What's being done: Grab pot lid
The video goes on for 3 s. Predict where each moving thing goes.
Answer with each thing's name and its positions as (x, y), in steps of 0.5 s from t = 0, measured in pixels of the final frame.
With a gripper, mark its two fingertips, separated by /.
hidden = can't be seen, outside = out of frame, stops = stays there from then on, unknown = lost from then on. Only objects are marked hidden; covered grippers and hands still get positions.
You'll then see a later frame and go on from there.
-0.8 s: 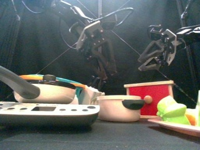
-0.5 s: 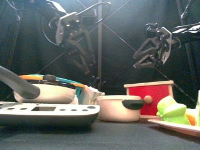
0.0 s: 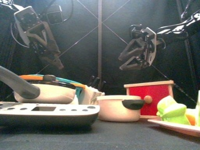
left gripper: (58, 56)/(61, 68) (36, 54)/(45, 67) (41, 51)/(48, 59) (46, 37)/(53, 49) (46, 42)/(52, 52) stops
right gripper: (119, 59)/(120, 69) (110, 39)/(109, 54) (90, 42)/(95, 56) (72, 48)/(79, 60) (41, 63)/(52, 69) (42, 72)/(52, 75) (43, 78)/(52, 79)

